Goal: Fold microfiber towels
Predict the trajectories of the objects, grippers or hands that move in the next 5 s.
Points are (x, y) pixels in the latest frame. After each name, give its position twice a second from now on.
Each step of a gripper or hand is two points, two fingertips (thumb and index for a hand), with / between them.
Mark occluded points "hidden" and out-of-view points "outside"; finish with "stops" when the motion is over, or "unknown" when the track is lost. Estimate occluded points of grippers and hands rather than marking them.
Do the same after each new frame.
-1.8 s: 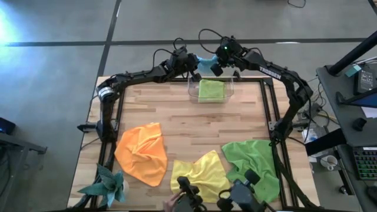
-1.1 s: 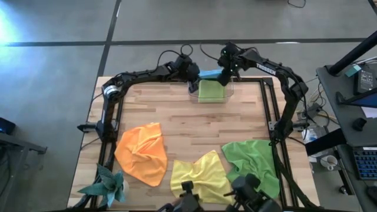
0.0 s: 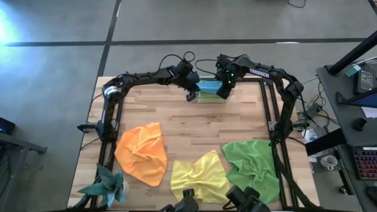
robot's left gripper: (198, 89)/(198, 89) (198, 88)/(198, 91) (195, 82)/(196, 86) (189, 99)/(189, 103) (188, 111)/(188, 116) (186, 121)/(186, 126) (189, 121)/(189, 126) stops
robot's right gripper: (227, 91)/(227, 91) (225, 95)/(226, 93) (227, 92)/(230, 89) (228, 96)/(231, 93) (231, 122)/(235, 121) (231, 137)/(234, 136) (225, 146)/(228, 144) (219, 147)/(222, 145) (226, 151)/(230, 148) stops

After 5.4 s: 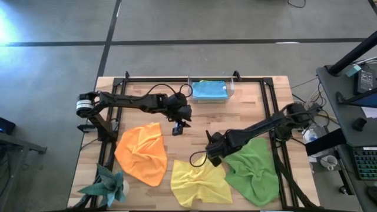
green microfiber towel: (252, 168) (242, 164) (236, 161) (233, 158) (233, 158) (233, 158) (223, 150) (216, 144) (211, 145) stops
robot's left gripper: (191, 122)/(190, 126) (198, 126)/(197, 131) (202, 128)/(200, 133) (203, 129)/(201, 134) (202, 131)/(202, 132) (201, 129)/(201, 129) (202, 119)/(202, 119) (198, 110)/(198, 110) (186, 115)/(186, 115) stops
robot's right gripper: (222, 151)/(222, 151) (211, 143)/(211, 143) (205, 136)/(205, 136) (202, 136)/(202, 136) (202, 137)/(202, 137) (205, 136)/(205, 136) (211, 130)/(212, 129) (214, 140)/(215, 137) (212, 152)/(214, 147) (211, 167)/(214, 162) (207, 173)/(211, 168)

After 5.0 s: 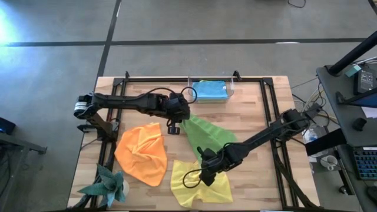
green microfiber towel: (210, 143) (209, 141) (209, 140) (209, 139) (209, 138) (209, 137) (208, 136) (208, 135) stops
robot's right gripper: (207, 173)/(211, 168) (207, 176)/(211, 171) (208, 174)/(212, 171) (211, 169)/(211, 168) (214, 167)/(214, 167) (218, 164)/(219, 164) (216, 162)/(218, 161) (217, 161)/(217, 161) (218, 161)/(218, 160) (218, 160)/(218, 159) (224, 157)/(224, 157)

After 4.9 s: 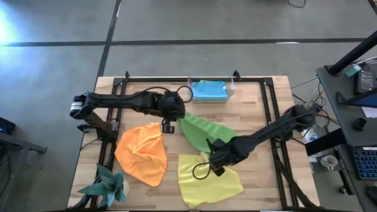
green microfiber towel: (208, 134) (203, 131) (198, 124) (198, 111) (197, 121) (202, 134) (201, 141) (201, 133) (201, 125) (201, 128) (201, 130)
passerby's hand: outside outside outside (40, 135)/(44, 138) (54, 131)/(57, 135) (37, 117)/(39, 121) (32, 107)/(34, 111) (30, 94)/(32, 99) (28, 81)/(29, 87) outside outside
robot's left gripper: (179, 115)/(179, 115) (176, 112)/(176, 112) (167, 98)/(167, 98) (162, 94)/(162, 94) (166, 113)/(166, 113) (166, 127)/(166, 127) (165, 133)/(165, 133) (164, 105)/(164, 105) (171, 105)/(171, 105) (173, 118)/(173, 118) (169, 127)/(169, 127)
robot's right gripper: (223, 158)/(223, 158) (228, 146)/(228, 146) (234, 126)/(234, 126) (234, 110)/(234, 110) (236, 110)/(236, 110) (243, 120)/(243, 120) (244, 130)/(244, 130) (244, 111)/(244, 111) (238, 110)/(238, 110) (234, 126)/(234, 126) (235, 133)/(235, 133)

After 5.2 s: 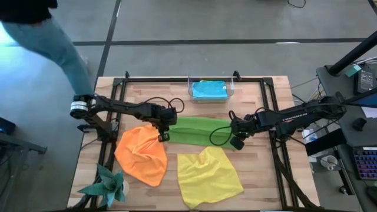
green microfiber towel: (201, 131) (201, 131) (201, 132) (201, 132) (201, 132) (201, 132) (201, 132) (209, 130) (214, 128) stops
robot's left gripper: (168, 128)/(168, 128) (168, 130)/(168, 130) (168, 135)/(168, 139) (171, 128)/(171, 135) (177, 125)/(178, 132) (181, 127)/(182, 133) (181, 128)/(181, 134) (182, 120)/(182, 127) (177, 115)/(178, 123) stops
robot's right gripper: (236, 135)/(236, 135) (234, 137)/(234, 136) (234, 141)/(235, 138) (232, 136)/(234, 133) (231, 134)/(234, 132) (228, 136)/(232, 134) (229, 140)/(232, 139) (240, 130)/(243, 129) (241, 128)/(244, 128) (227, 145)/(230, 144) (221, 150)/(226, 148)

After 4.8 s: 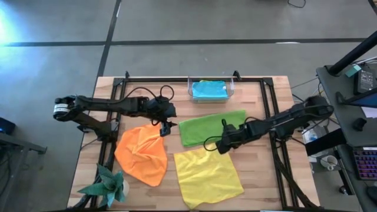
yellow microfiber towel: (207, 175) (207, 175) (207, 175) (203, 169) (196, 160) (188, 151) (187, 149) (185, 144) (181, 132) (173, 114) (160, 101)
robot's left gripper: (176, 117)/(177, 124) (177, 117)/(177, 124) (177, 117)/(177, 124) (173, 116)/(174, 124) (172, 113)/(173, 120) (179, 121)/(178, 129) (179, 124)/(179, 127) (179, 124)/(179, 124) (171, 105)/(171, 105) (156, 83)/(156, 83) (146, 75)/(146, 75)
robot's right gripper: (222, 148)/(226, 146) (221, 150)/(226, 149) (223, 149)/(224, 149) (212, 147)/(212, 147) (193, 132)/(193, 132) (183, 127)/(183, 127) (185, 126)/(185, 126) (184, 126)/(185, 126) (190, 125)/(192, 121) (192, 126)/(194, 122) (193, 124)/(195, 121)

